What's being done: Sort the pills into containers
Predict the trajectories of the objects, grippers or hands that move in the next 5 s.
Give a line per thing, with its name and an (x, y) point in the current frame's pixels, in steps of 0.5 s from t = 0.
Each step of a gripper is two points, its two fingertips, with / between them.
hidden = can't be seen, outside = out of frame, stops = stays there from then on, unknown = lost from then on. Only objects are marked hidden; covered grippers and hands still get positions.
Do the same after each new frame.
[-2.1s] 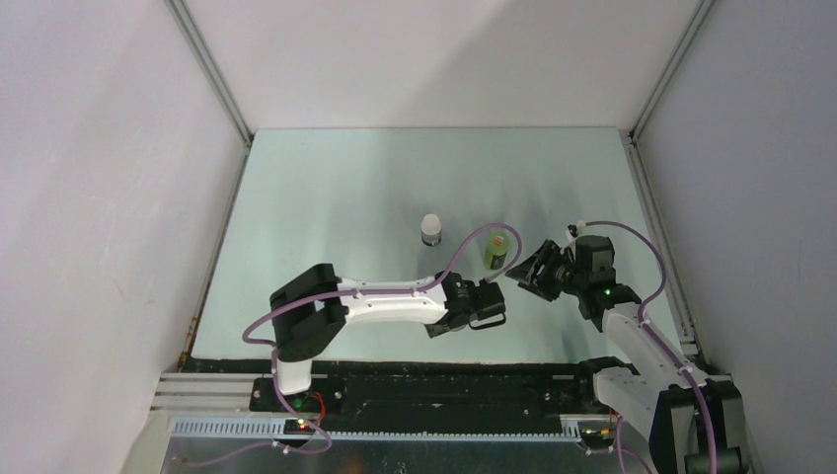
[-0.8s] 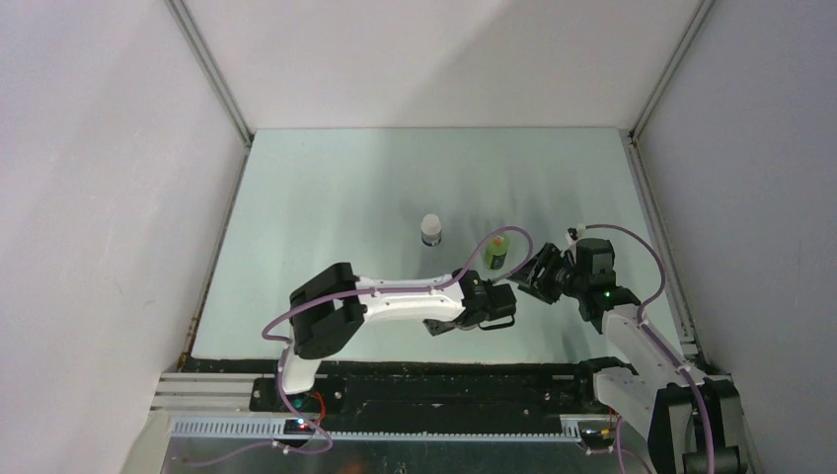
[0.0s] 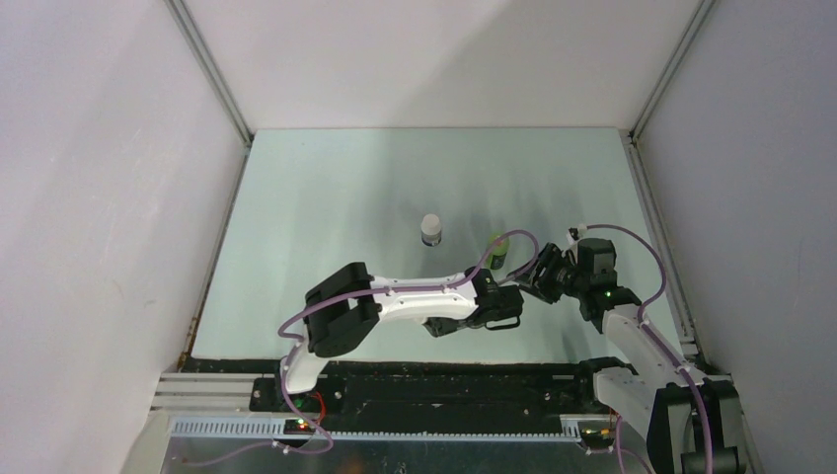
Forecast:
robot's left gripper: (419, 301)/(424, 320) (419, 300)/(423, 319) (422, 292)/(425, 311) (419, 290)/(421, 310) (419, 290)/(422, 309) (422, 290)/(425, 310) (413, 289)/(418, 308) (412, 283)/(421, 302) (421, 267)/(435, 283) (432, 257)/(447, 273) (436, 254)/(451, 271)
robot's right gripper: (509, 275)/(519, 284) (509, 275)/(519, 284) (510, 275)/(519, 284) (510, 277)/(519, 286) (511, 277)/(520, 286) (511, 278)/(521, 287) (511, 278)/(521, 287) (512, 278)/(522, 287) (491, 275)/(504, 282) (449, 265)/(468, 263) (436, 253)/(451, 249)

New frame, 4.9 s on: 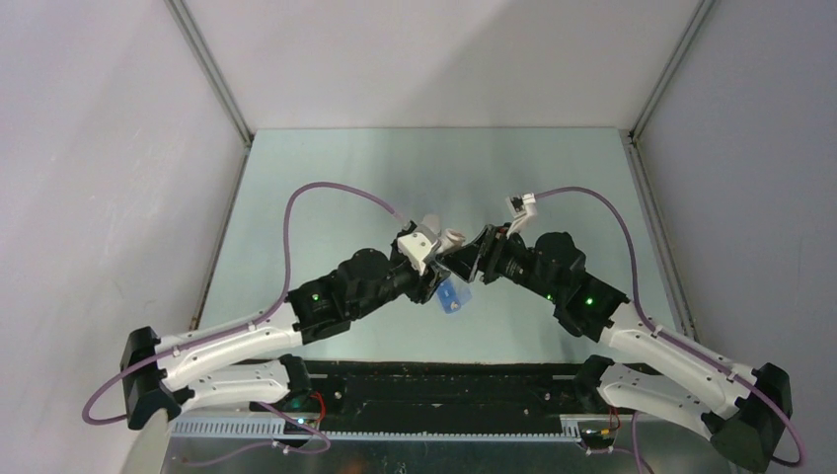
white-capped pill bottle with orange label: (447, 245) (446, 247) (434, 260) hidden (398, 291) stops
robot's left gripper: (435, 255)/(450, 271) (435, 255)/(450, 271) (379, 254)/(414, 269) (336, 262)/(372, 260) (343, 268)/(371, 261) (343, 271)/(374, 262) (362, 275)/(380, 270) (380, 283)/(393, 278) (386, 283)/(396, 279) (386, 288)/(394, 285) (387, 288)/(393, 286)
robot's right gripper: (439, 255)/(454, 252) (432, 252)/(445, 248) (434, 250)/(450, 246) (399, 280)/(415, 269) (388, 295)/(403, 282) (385, 303)/(411, 280) (413, 291)/(428, 284) (415, 281)/(428, 282) (407, 275)/(418, 277) (405, 277)/(413, 278) (401, 282)/(407, 282)

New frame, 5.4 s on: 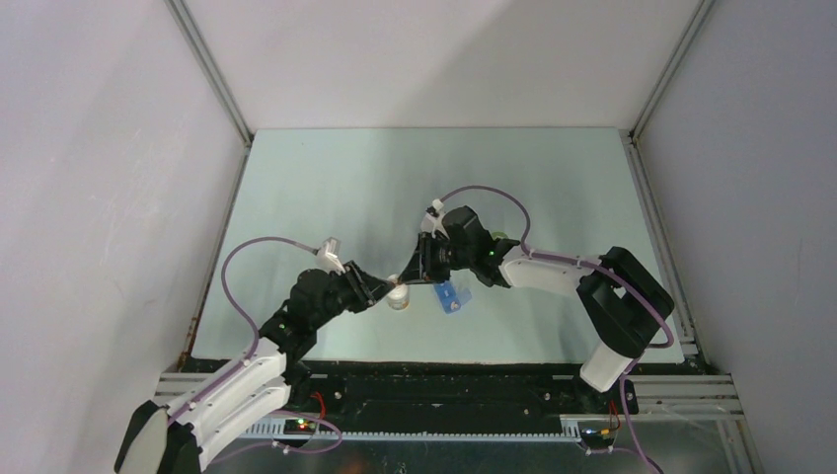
white-capped pill bottle with orange label: (398, 292) (395, 291) (393, 291) (391, 291) (389, 290) (389, 290) (388, 289) (387, 286) stops
robot's left gripper: (387, 287)/(393, 285) (385, 283)/(391, 280) (383, 278)/(388, 275) (382, 281)/(385, 279) (382, 280)/(385, 278) (381, 279)/(384, 278) (380, 279)/(382, 277) (379, 277)/(382, 275) (374, 274)/(377, 272) (373, 273)/(376, 272) (372, 286)/(385, 278)

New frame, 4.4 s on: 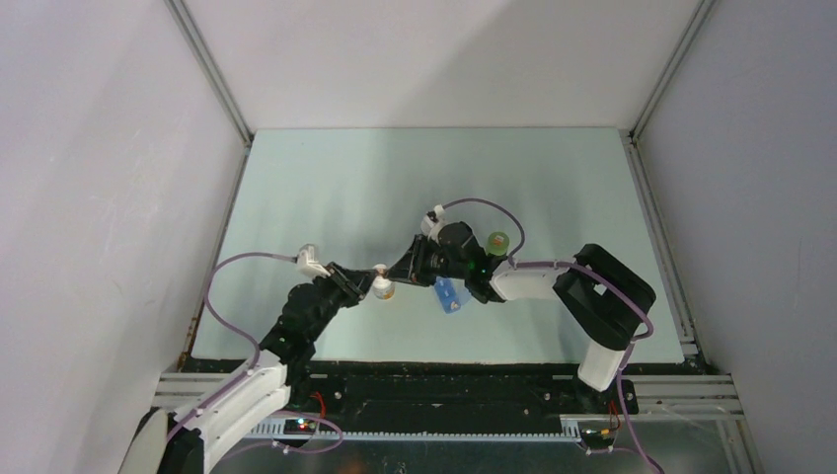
white-capped pill bottle with orange label: (383, 283) (385, 282) (385, 282) (384, 281) (383, 280) (380, 277) (377, 274) (377, 272) stops
robot's left gripper: (373, 274)/(376, 272) (372, 283)/(385, 276) (365, 281)/(379, 273) (367, 277)/(374, 272) (370, 275)/(376, 270) (371, 275)/(374, 272) (368, 270)/(370, 268) (366, 269)/(370, 266) (344, 257)/(365, 246) (374, 277)/(395, 276) (384, 289)/(397, 288)
robot's right gripper: (387, 274)/(391, 276) (388, 272)/(395, 275) (387, 271)/(398, 276) (385, 268)/(394, 273) (384, 270)/(390, 273) (383, 269)/(387, 271) (381, 264)/(381, 264) (380, 264)/(388, 267) (397, 247)/(416, 252) (463, 276)/(483, 278) (485, 297)/(497, 299)

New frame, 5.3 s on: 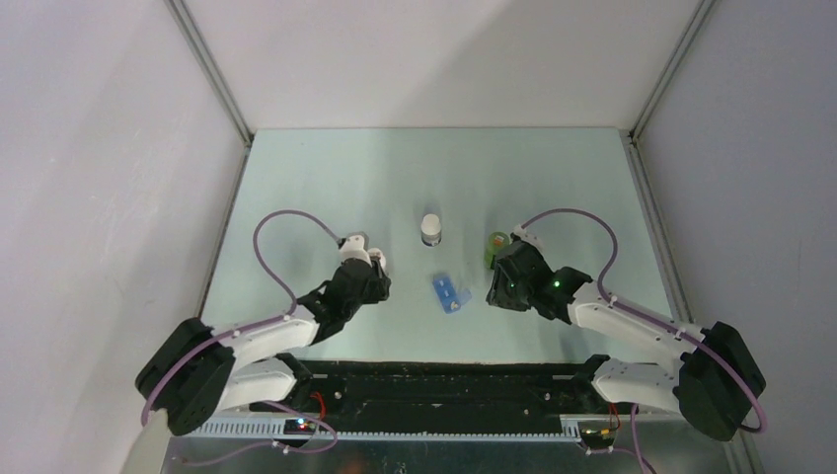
white-capped pill bottle with orange label: (375, 263) (375, 253) (374, 246) stops
robot's left gripper: (376, 280)/(387, 279) (376, 262)/(385, 260) (411, 277)/(431, 272) (435, 295)/(448, 291) (439, 291)/(448, 288) (441, 291)/(448, 289) (442, 290)/(448, 289) (439, 291)/(449, 288) (440, 293)/(449, 291) (439, 301)/(446, 300) (442, 301)/(447, 300)
robot's right gripper: (489, 297)/(500, 299) (486, 299)/(494, 301) (482, 298)/(489, 299) (478, 296)/(484, 298) (478, 297)/(483, 298) (471, 293)/(476, 295) (455, 293)/(465, 295) stops

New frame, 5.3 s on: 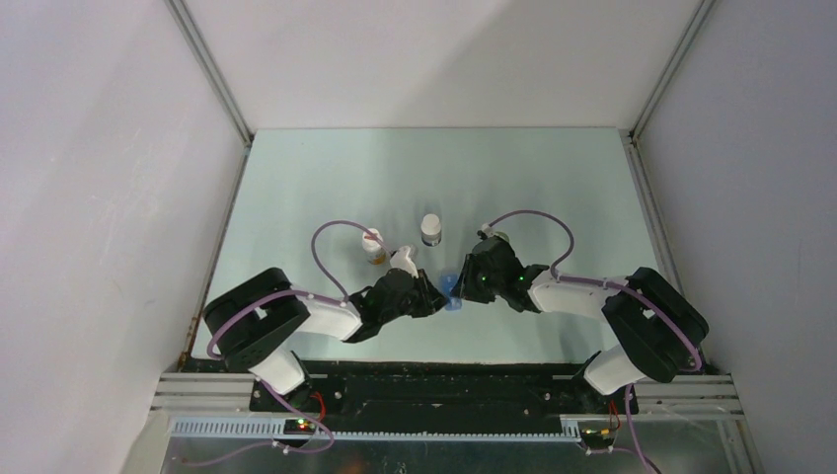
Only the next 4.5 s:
blue pill organizer: (450, 292) (449, 291) (447, 289) (447, 291) (447, 292) (447, 292) (445, 290) (438, 286) stops
robot's left gripper: (445, 300)/(447, 300) (444, 300)/(447, 300) (445, 299)/(446, 299) (421, 289)/(431, 290) (389, 272)/(405, 270) (381, 276)/(399, 273) (388, 270)/(404, 266) (414, 267)/(427, 265) (418, 271)/(428, 267) (427, 267)/(428, 266)
robot's right gripper: (452, 294)/(459, 295) (451, 292)/(458, 293) (451, 291)/(457, 292) (446, 292)/(461, 294) (434, 291)/(457, 289) (439, 291)/(455, 289) (436, 290)/(450, 286) (426, 286)/(440, 280) stops

